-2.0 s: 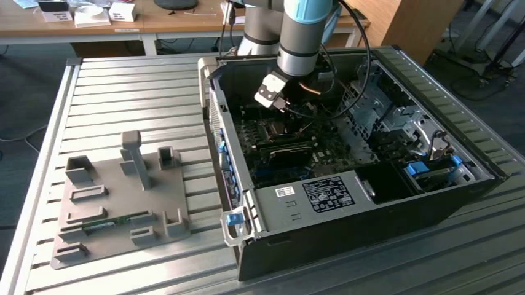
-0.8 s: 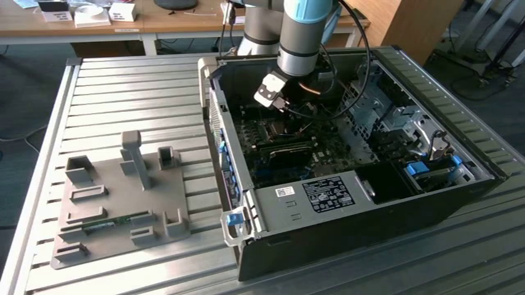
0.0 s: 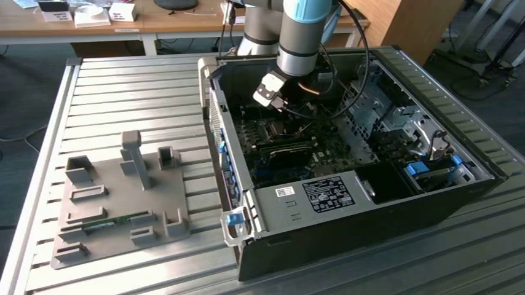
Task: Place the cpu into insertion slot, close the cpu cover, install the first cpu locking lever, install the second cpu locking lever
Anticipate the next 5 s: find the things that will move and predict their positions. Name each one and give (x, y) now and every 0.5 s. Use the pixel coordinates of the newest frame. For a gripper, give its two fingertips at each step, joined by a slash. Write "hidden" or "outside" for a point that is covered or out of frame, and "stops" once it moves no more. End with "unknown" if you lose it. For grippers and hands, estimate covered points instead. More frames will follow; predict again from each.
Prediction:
gripper: (287, 135)/(282, 121) (287, 134)/(282, 120) (288, 134)/(282, 120) (288, 133)/(282, 119) (288, 131)/(283, 116) (289, 127)/(283, 112) (290, 126)/(283, 112) (290, 126)/(283, 112) (289, 126)/(284, 112) (288, 124)/(285, 115) (287, 121)/(286, 119)

